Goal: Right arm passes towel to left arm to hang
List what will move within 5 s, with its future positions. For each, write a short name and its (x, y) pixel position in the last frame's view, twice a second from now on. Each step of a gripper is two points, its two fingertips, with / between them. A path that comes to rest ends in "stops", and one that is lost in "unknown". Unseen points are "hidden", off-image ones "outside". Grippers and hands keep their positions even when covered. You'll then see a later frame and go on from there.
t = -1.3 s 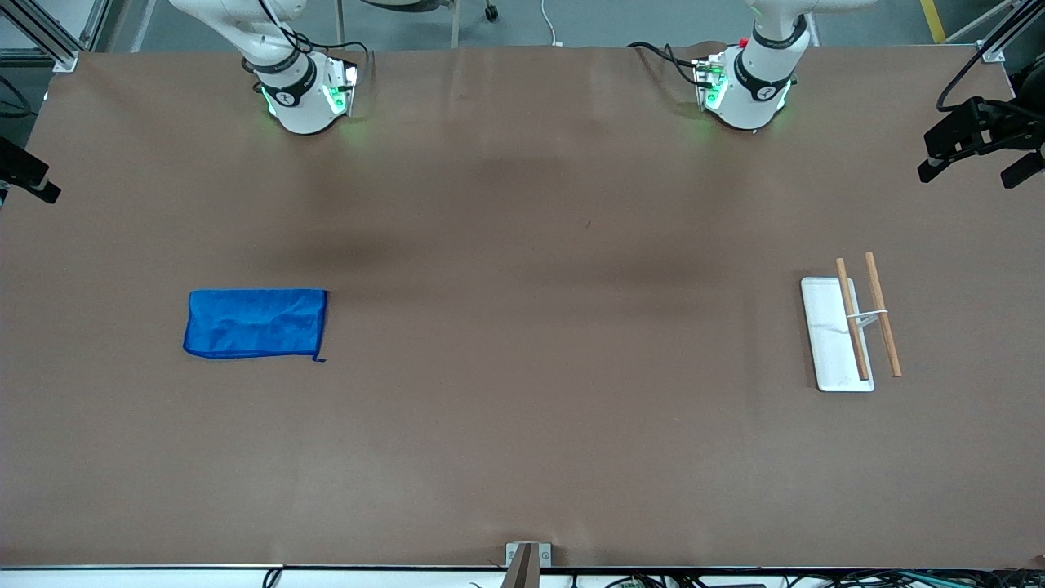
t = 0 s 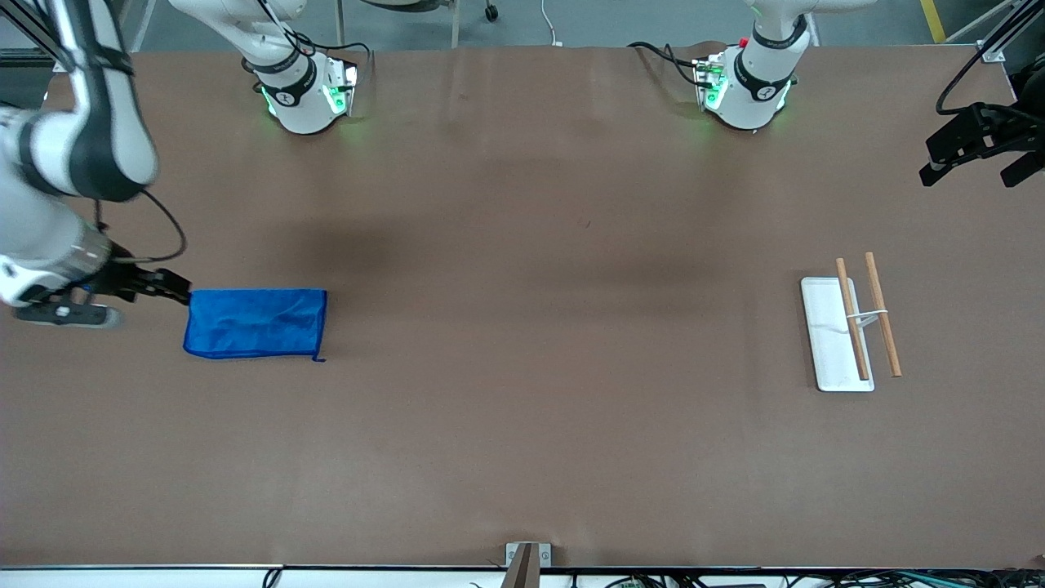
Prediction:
blue towel: (256, 323) (256, 323) (256, 323) (256, 323) (258, 323) (289, 321) (342, 311) (435, 277) (499, 243) (561, 208) (593, 189)
robot's left gripper: (926, 178)/(1000, 179) (932, 170)/(1009, 177) (929, 168)/(1006, 175) (929, 170)/(1006, 176) (933, 169)/(1010, 176) (938, 167)/(1017, 174) (927, 162)/(1008, 171) (878, 182)/(945, 196) (754, 166)/(793, 188) (684, 147)/(698, 173) (669, 151)/(663, 176)
robot's right gripper: (137, 298)/(188, 300) (203, 318)/(246, 318) (221, 319)/(262, 317) (231, 320)/(259, 319) (244, 319)/(246, 319) (263, 315)/(265, 315) (321, 303)/(323, 302) (417, 272)/(419, 271) (493, 232)/(495, 232) (554, 199)/(556, 199) (587, 178)/(588, 177)

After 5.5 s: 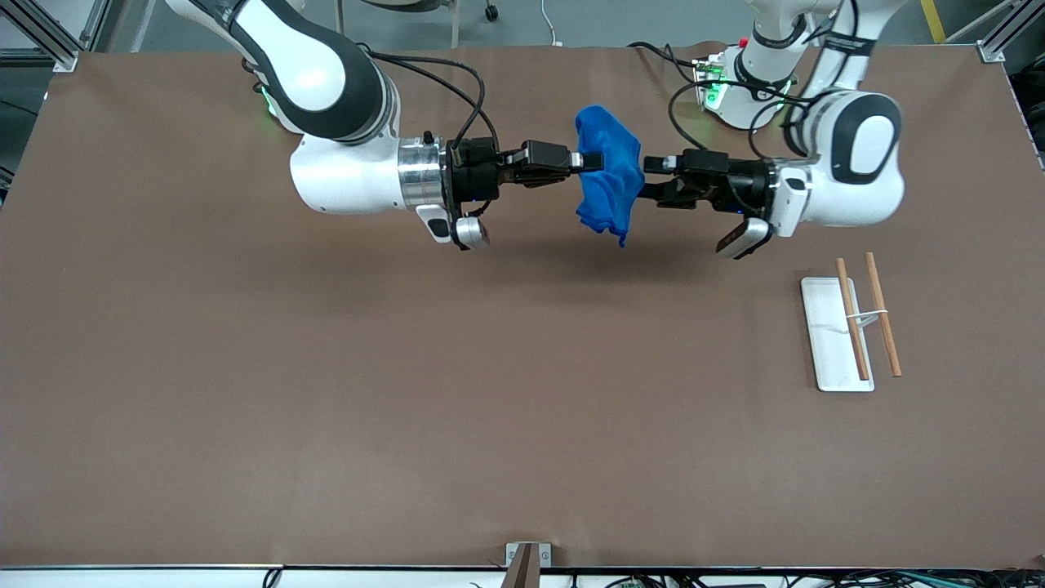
blue towel: (609, 173) (612, 167) (623, 170) (616, 201) (622, 234) (746, 258) (832, 288) (898, 309) (876, 311) (856, 314) (856, 314)
robot's left gripper: (645, 164)/(632, 187) (644, 175)/(626, 195) (649, 188)/(646, 191) (651, 193)/(651, 194) (677, 202)/(677, 202) (765, 225)/(765, 226) (899, 271)/(899, 271) (986, 287)/(987, 288) (984, 297)/(989, 297) (983, 296)/(1020, 299) (973, 291)/(1032, 294)
robot's right gripper: (603, 161)/(604, 160) (609, 154)/(610, 153) (609, 154)/(610, 153) (609, 155)/(610, 153) (583, 180)/(593, 163) (471, 280)/(497, 259) (329, 338)/(369, 328) (176, 336)/(229, 334) (30, 237)/(92, 246) outside/(46, 185) outside/(37, 185)

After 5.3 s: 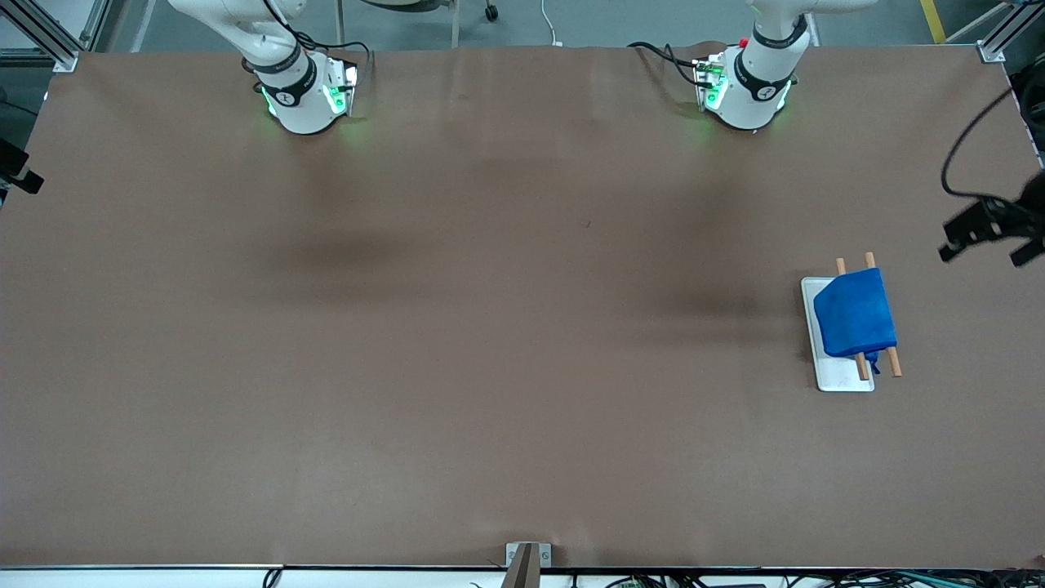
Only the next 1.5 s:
robot's left gripper: (946, 258)/(1012, 262) (959, 179)/(1037, 186) (941, 167)/(1019, 172) (935, 170)/(1011, 174)
robot's right gripper: outside/(37, 187) outside/(42, 202) outside/(41, 210) outside/(42, 212)

